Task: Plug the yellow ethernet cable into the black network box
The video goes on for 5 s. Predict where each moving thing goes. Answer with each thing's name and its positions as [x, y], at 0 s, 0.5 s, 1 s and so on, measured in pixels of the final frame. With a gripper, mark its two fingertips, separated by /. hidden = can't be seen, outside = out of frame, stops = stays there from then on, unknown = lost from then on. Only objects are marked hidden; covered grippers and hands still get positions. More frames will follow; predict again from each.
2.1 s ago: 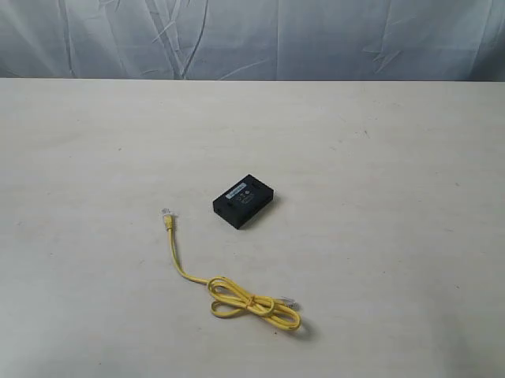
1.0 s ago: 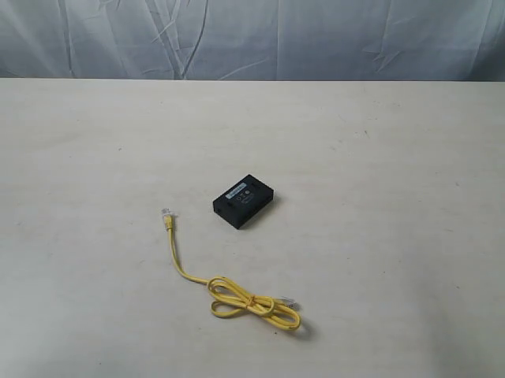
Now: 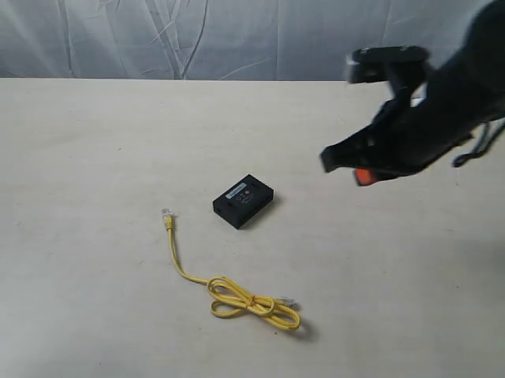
yellow ethernet cable: [238, 290] [238, 290] [238, 290] [249, 275] [266, 251] [284, 231] [310, 228] [343, 227] [373, 222] [358, 215] [355, 217]
robot's right gripper: [367, 180]/[367, 180] [180, 217]/[180, 217] [148, 220]/[148, 220] [164, 227]/[185, 219] [169, 241]/[172, 240] [198, 208]/[200, 207] [229, 202]/[231, 201] [270, 202]/[272, 200] [298, 188]/[300, 187] [271, 160]/[273, 159] [286, 205]/[288, 204]

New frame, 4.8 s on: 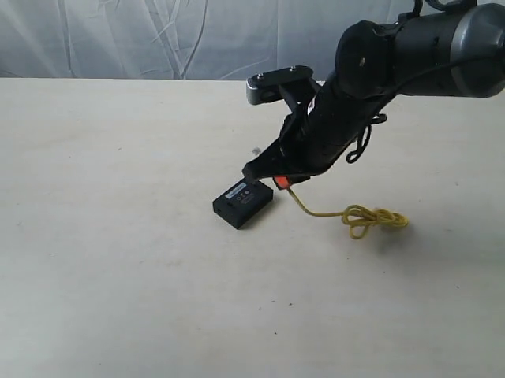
yellow ethernet cable: [351, 211] [362, 226] [372, 240] [371, 239] [368, 239] stops
robot's left gripper: outside outside [156, 135]/[156, 135] [217, 185]/[218, 185] [229, 196]/[229, 196] [232, 198]/[232, 198] [227, 192]/[227, 192] [91, 64]/[91, 64] [11, 68]/[11, 68] [5, 63]/[6, 64] [5, 63]/[6, 63]
robot's right gripper: [279, 185]/[280, 184] [292, 211]/[294, 210] [285, 223]/[286, 222] [283, 234]/[284, 233] [280, 240]/[281, 238] [279, 231]/[281, 230] [259, 237]/[282, 217] [380, 150]/[381, 150] [465, 123]/[465, 123] [484, 101]/[485, 101] outside

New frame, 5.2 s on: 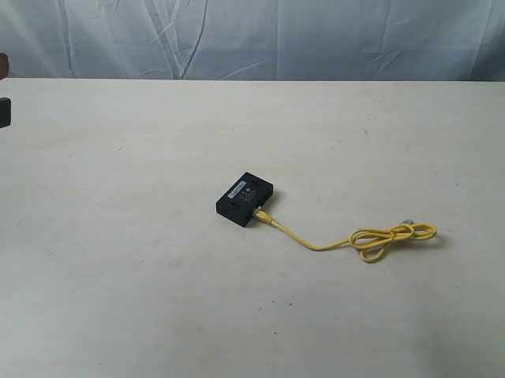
robot's left gripper: [5, 63]/[6, 63] [5, 63]/[6, 63] [5, 63]/[6, 63] [5, 63]/[6, 63] [1, 69]/[2, 69] outside outside outside stops

